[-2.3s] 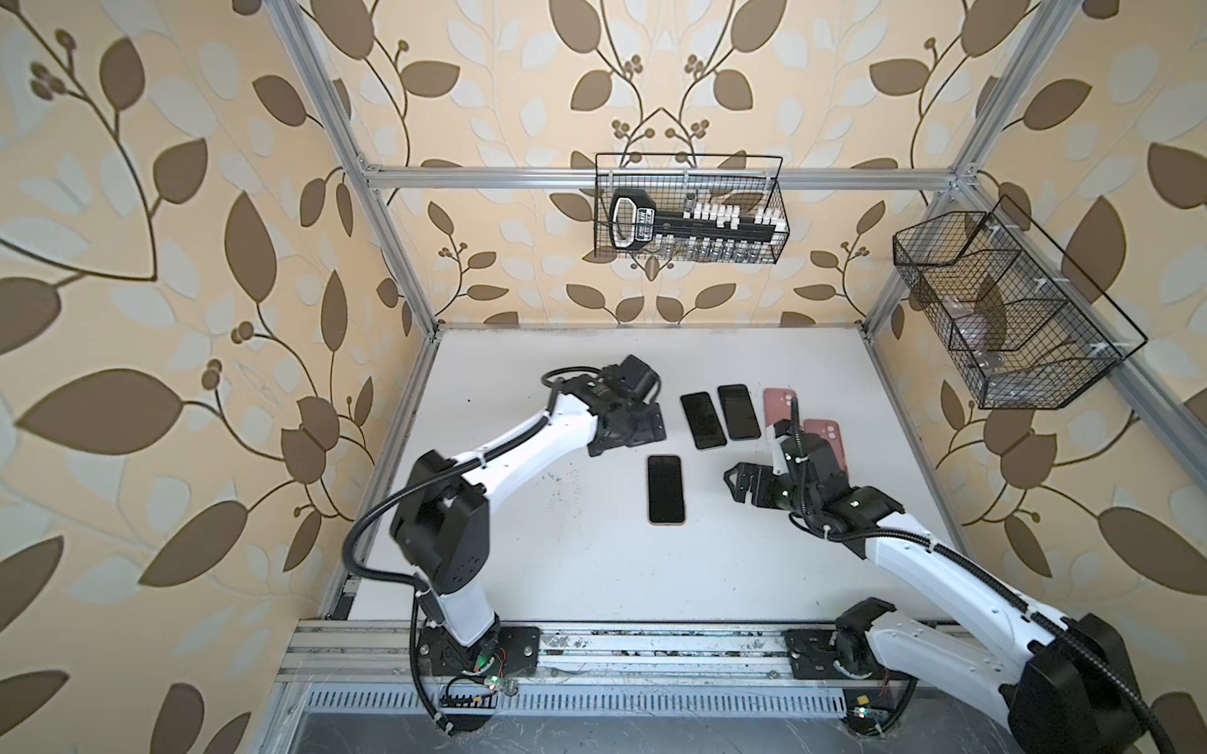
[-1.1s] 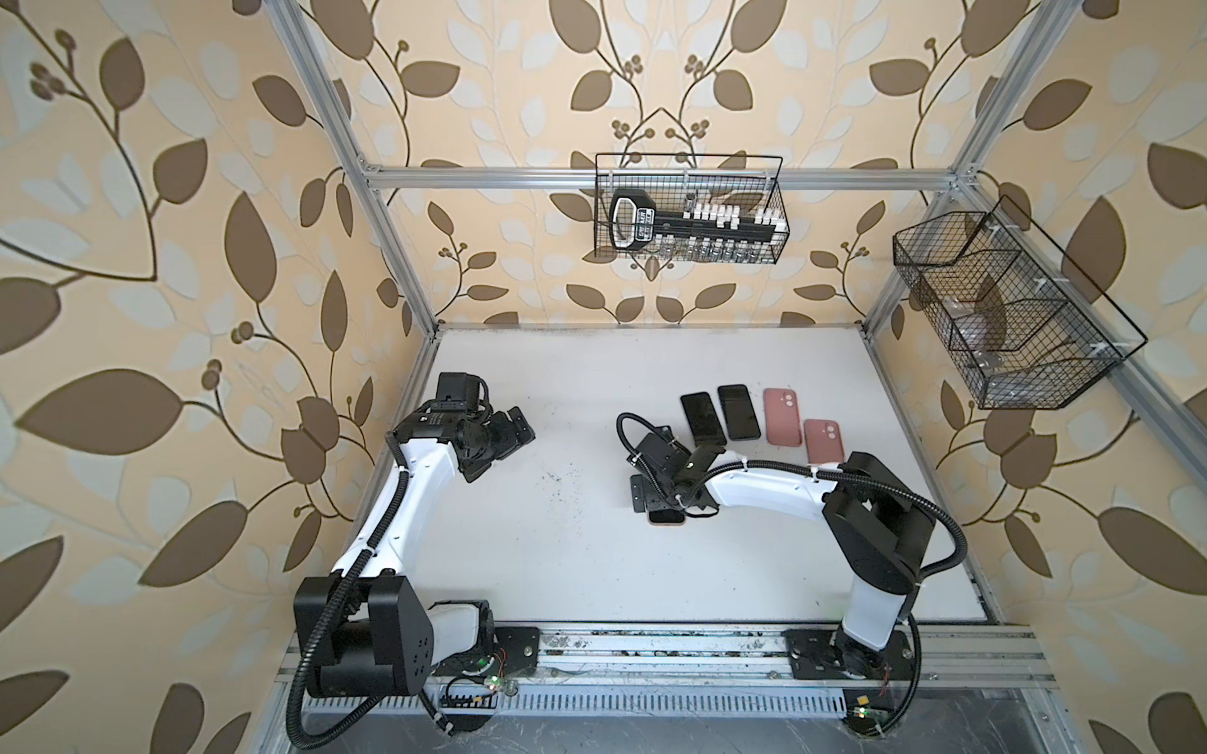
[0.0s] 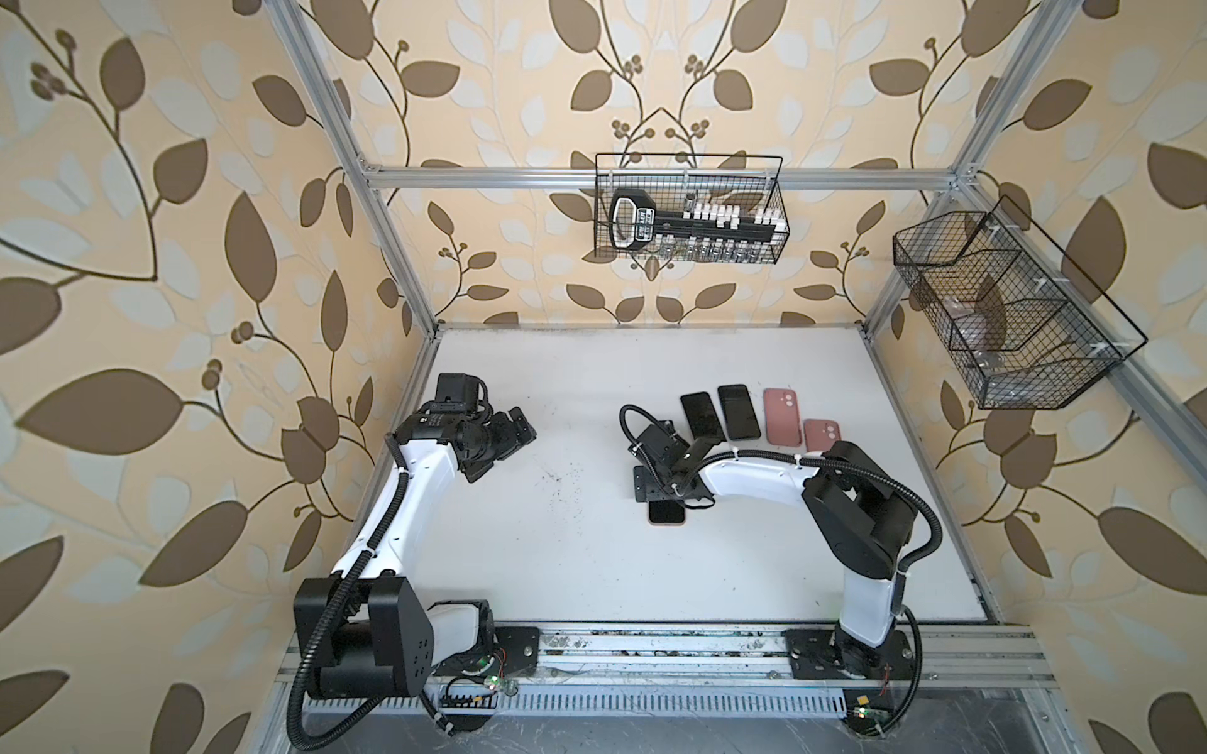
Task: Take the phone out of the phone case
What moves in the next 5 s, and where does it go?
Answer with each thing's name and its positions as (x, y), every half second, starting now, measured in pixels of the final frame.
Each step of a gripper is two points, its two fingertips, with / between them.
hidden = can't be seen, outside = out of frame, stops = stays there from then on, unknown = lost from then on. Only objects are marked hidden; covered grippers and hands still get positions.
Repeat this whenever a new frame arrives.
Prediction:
robot's left gripper: (494, 462)/(533, 434) (494, 462)/(534, 434) (494, 462)/(534, 434) (504, 467)/(541, 438) (560, 466)/(594, 441) (610, 461)/(639, 443) (627, 459)/(648, 446) (637, 454)/(651, 445) (643, 454)/(652, 448) stops
robot's right gripper: (643, 486)/(685, 483) (644, 484)/(680, 480) (645, 483)/(677, 479) (648, 479)/(679, 475) (647, 477)/(676, 474) (642, 472)/(669, 470) (641, 472)/(668, 470) (641, 472)/(667, 470) (641, 468)/(668, 467) (643, 466)/(669, 466) (650, 462)/(680, 462)

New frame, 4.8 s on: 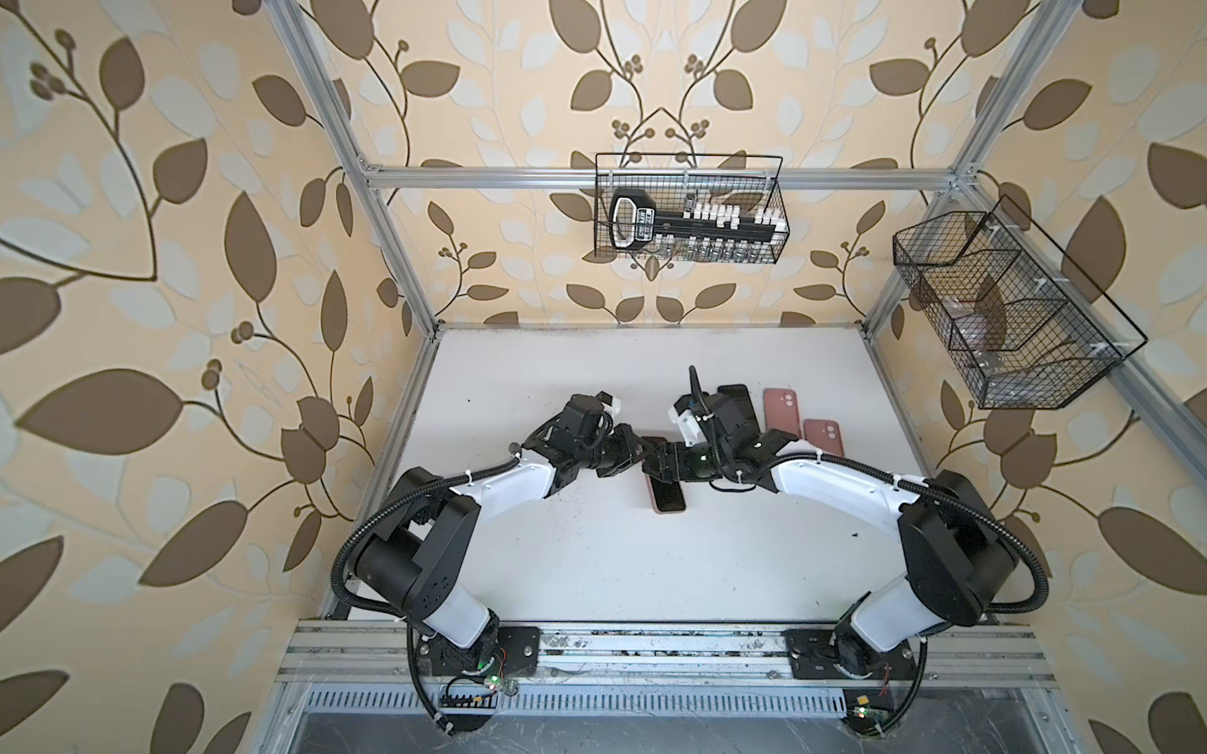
black phone in pink case: (662, 475) (656, 460) (660, 413) (664, 405) (669, 401) (672, 403) (676, 404) stops
robot's left gripper: (648, 451)/(651, 449) (640, 439)/(643, 436) (638, 397)/(640, 394) (642, 388)/(644, 385) (644, 387)/(645, 384) (646, 388)/(648, 385) stops
robot's right gripper: (645, 467)/(673, 467) (679, 435)/(706, 437) (720, 433)/(737, 442) (725, 435)/(736, 446) (716, 438)/(725, 448) (708, 440)/(716, 449) (699, 438)/(705, 447) (691, 434)/(695, 444) (689, 431)/(692, 439) (688, 430)/(689, 435) (688, 427)/(689, 429)

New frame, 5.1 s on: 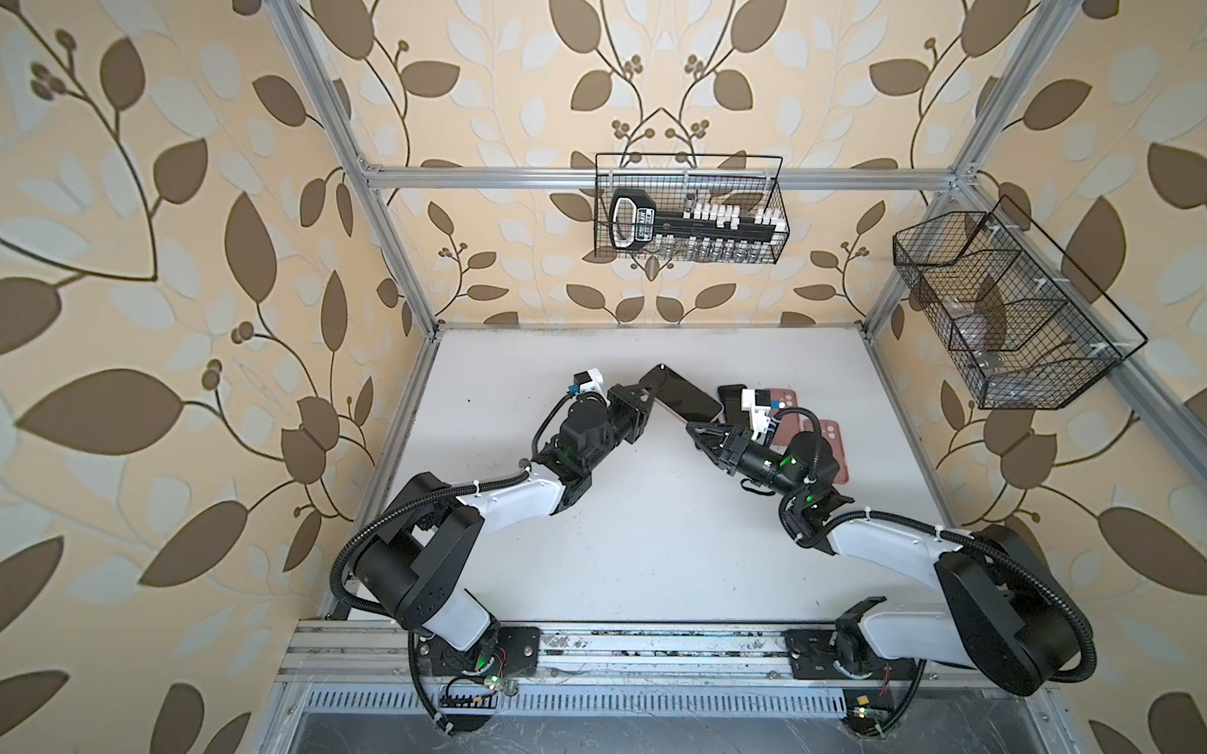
robot's right gripper: (688, 426)/(689, 428) (691, 425)/(693, 426) (695, 425)/(697, 424) (698, 428)/(701, 426) (704, 449)/(709, 448) (715, 447)/(720, 445) (710, 439)/(716, 436) (708, 429)/(713, 427) (707, 420)/(712, 420) stops

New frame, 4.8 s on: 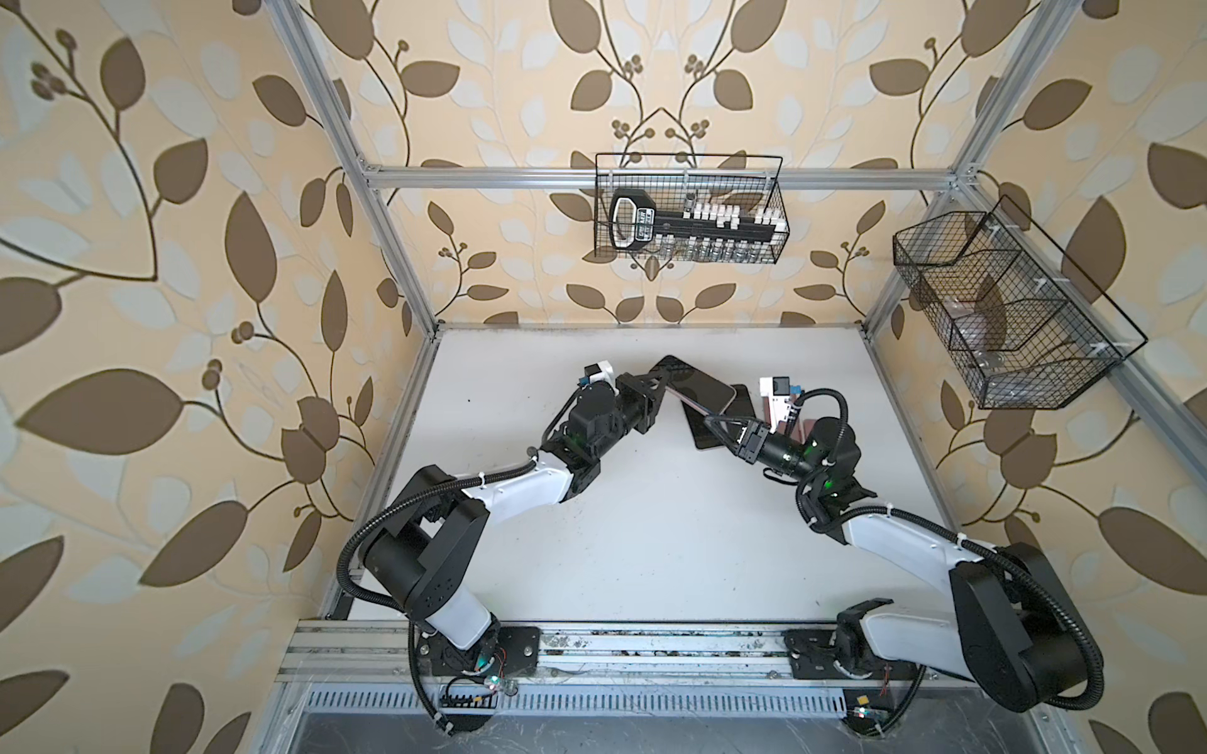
black phone in pink case: (692, 385) (690, 386) (687, 387) (682, 388) (670, 387) (674, 389) (678, 401) (677, 411) stops
robot's right gripper: (707, 418)/(711, 418) (709, 420)/(715, 419) (707, 426)/(713, 425) (707, 434)/(714, 432) (711, 429)/(722, 421) (714, 428)/(729, 417) (719, 431)/(732, 415) (709, 445)/(719, 428) (695, 465)/(700, 450) (689, 468)/(693, 455) (686, 471)/(688, 461)

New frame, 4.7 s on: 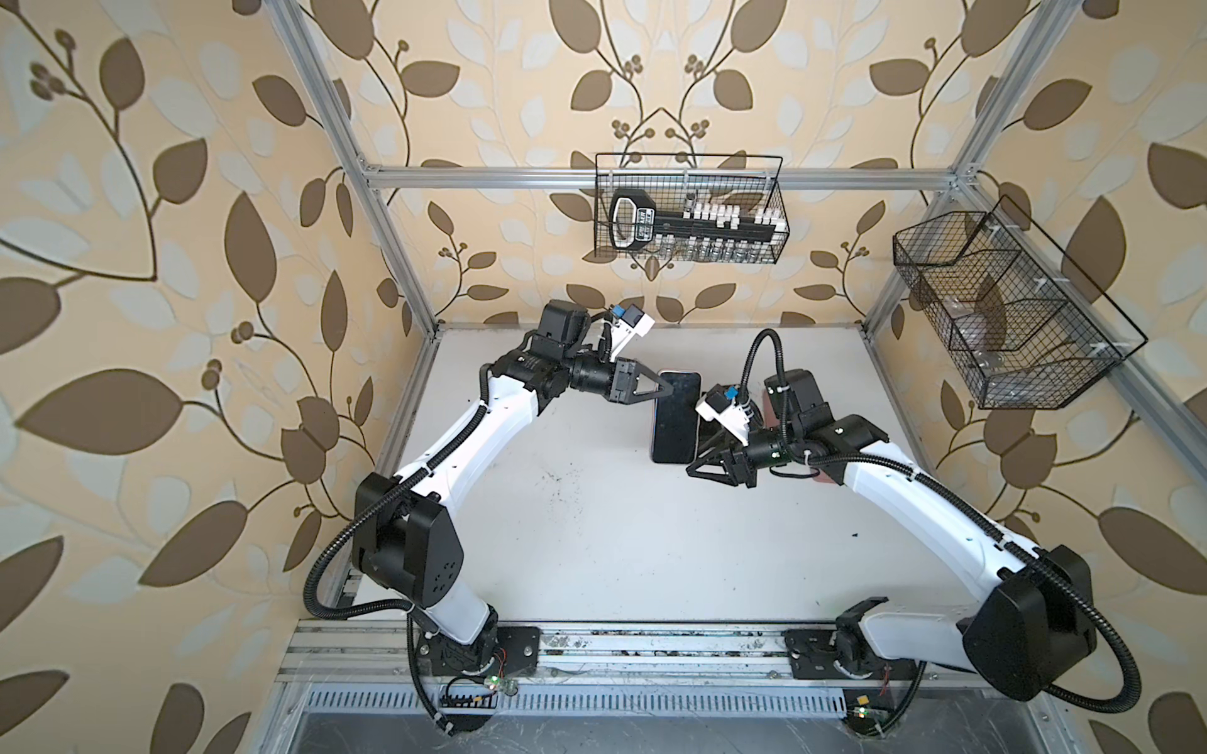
robot's left gripper: (670, 389)/(672, 390) (672, 388)/(673, 389) (672, 386)/(674, 387) (673, 383)/(674, 384) (674, 382)/(676, 382) (676, 381)/(677, 382) (676, 381)/(677, 381) (678, 379)/(679, 379) (681, 375)/(682, 376) (690, 387)/(692, 388) (695, 383)/(696, 383)

